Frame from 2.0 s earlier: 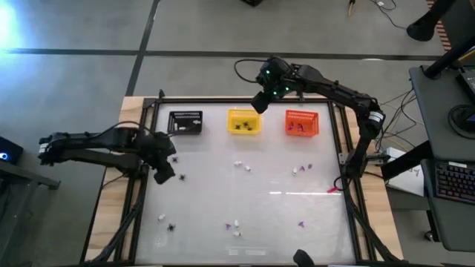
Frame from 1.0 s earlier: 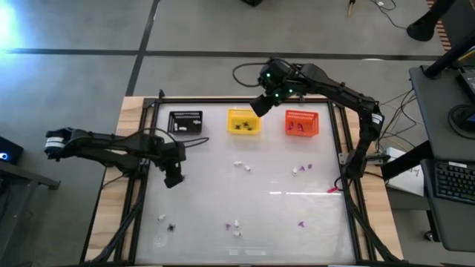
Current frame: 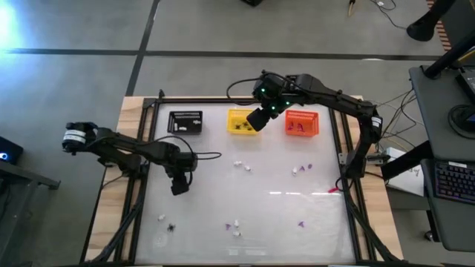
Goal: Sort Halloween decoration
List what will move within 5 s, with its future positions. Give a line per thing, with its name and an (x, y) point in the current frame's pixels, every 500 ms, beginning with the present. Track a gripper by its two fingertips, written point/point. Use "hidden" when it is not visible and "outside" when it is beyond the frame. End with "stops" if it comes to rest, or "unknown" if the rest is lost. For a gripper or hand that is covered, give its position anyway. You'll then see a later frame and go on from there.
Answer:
black toy spider: hidden hidden hidden hidden (203, 168) (212, 154) (221, 147) stops
robot's left gripper: (182, 179)/(183, 183) (183, 174)/(184, 178) (184, 175)/(184, 175) (188, 176)/(188, 176) (198, 172)/(198, 172) (210, 156)/(210, 156) (222, 134)/(222, 134) (221, 133)/(221, 133) (213, 144)/(213, 147) (220, 142)/(221, 146) (220, 143)/(221, 148)
robot's right gripper: (255, 120)/(258, 117) (255, 122)/(258, 119) (255, 123)/(258, 121) (255, 123)/(258, 121) (256, 124)/(258, 121) (260, 119)/(263, 117) (264, 109)/(267, 106) (268, 103)/(271, 100) stops

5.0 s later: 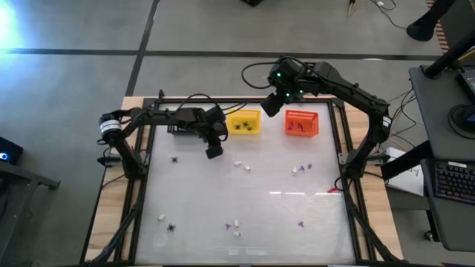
black toy spider: (220, 151) hidden hidden hidden (219, 140) (229, 121) (236, 116) (234, 119) (232, 122) stops
robot's left gripper: (220, 143)/(221, 148) (220, 147)/(221, 151) (219, 149)/(219, 153) (216, 152)/(216, 152) (217, 142)/(217, 142) (228, 120)/(228, 120) (236, 117)/(236, 117) (235, 120)/(235, 120) (231, 115)/(232, 119) (220, 111)/(221, 115) (208, 113)/(208, 117)
robot's right gripper: (269, 103)/(273, 99) (269, 104)/(273, 100) (269, 104)/(273, 100) (269, 104)/(273, 100) (269, 104)/(273, 100) (270, 105)/(274, 100) (271, 105)/(275, 100) (273, 106)/(277, 102) (274, 107)/(278, 103) (294, 110)/(299, 106) (311, 126)/(317, 123)

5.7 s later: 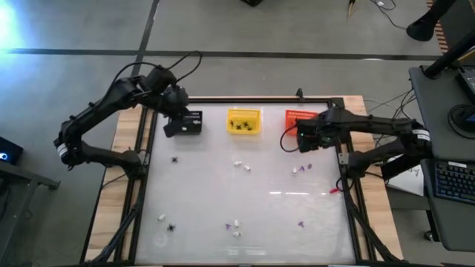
robot's right gripper: (316, 146)/(322, 144) (305, 153)/(311, 152) (305, 156)/(311, 155) (307, 162)/(313, 162) (308, 164)/(314, 165) (307, 165)/(310, 165) (308, 165)/(308, 165) (297, 151)/(297, 151) (297, 138)/(297, 138) (299, 127)/(299, 127) (305, 121)/(305, 121)

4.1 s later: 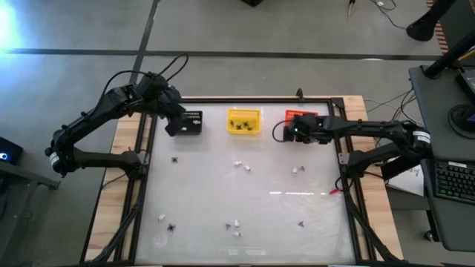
robot's left gripper: (185, 111)/(188, 116) (185, 111)/(187, 116) (187, 110)/(190, 114) (190, 112)/(193, 116) (190, 112)/(193, 116) (189, 113)/(192, 117) (192, 126)/(194, 130) (192, 143)/(194, 147) (183, 154)/(184, 158) (173, 153)/(173, 159) (170, 150)/(170, 155)
robot's right gripper: (297, 136)/(297, 136) (301, 125)/(301, 125) (306, 121)/(306, 121) (306, 122)/(306, 122) (306, 121)/(306, 121) (304, 121)/(307, 120) (298, 107)/(302, 107) (296, 101)/(299, 101) (286, 116)/(290, 115) (277, 139)/(281, 139) (260, 171)/(263, 170)

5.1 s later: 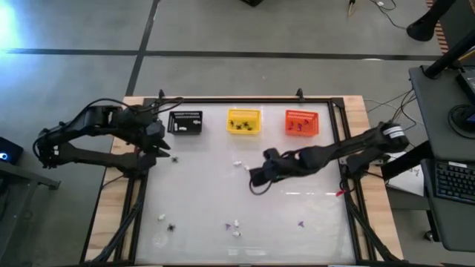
robot's right gripper: (255, 177)/(258, 176) (239, 202)/(244, 200) (240, 222)/(245, 220) (235, 228)/(240, 225) (234, 224)/(239, 222) (236, 222)/(236, 222) (234, 217)/(234, 217) (227, 210)/(227, 210) (225, 208)/(225, 208) (220, 199)/(221, 199) (213, 172)/(213, 172)

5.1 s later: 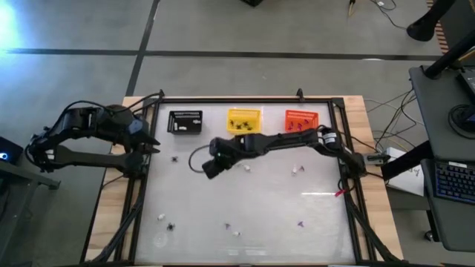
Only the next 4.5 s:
white toy ghost: hidden hidden (198, 121) (195, 124) (190, 127) stops
robot's left gripper: (160, 145)/(160, 151) (157, 138)/(158, 143) (157, 133)/(158, 138) (157, 129)/(159, 134) (158, 127)/(160, 132) (161, 128)/(163, 133) (165, 132)/(168, 137) (165, 136)/(167, 141) (162, 139)/(164, 145) (160, 154)/(160, 159)
robot's right gripper: (213, 167)/(213, 167) (207, 142)/(208, 142) (202, 123)/(202, 123) (199, 119)/(199, 119) (196, 120)/(196, 120) (197, 119)/(197, 119) (220, 129)/(221, 127) (246, 138)/(248, 135) (249, 149)/(251, 146) (251, 163)/(253, 160)

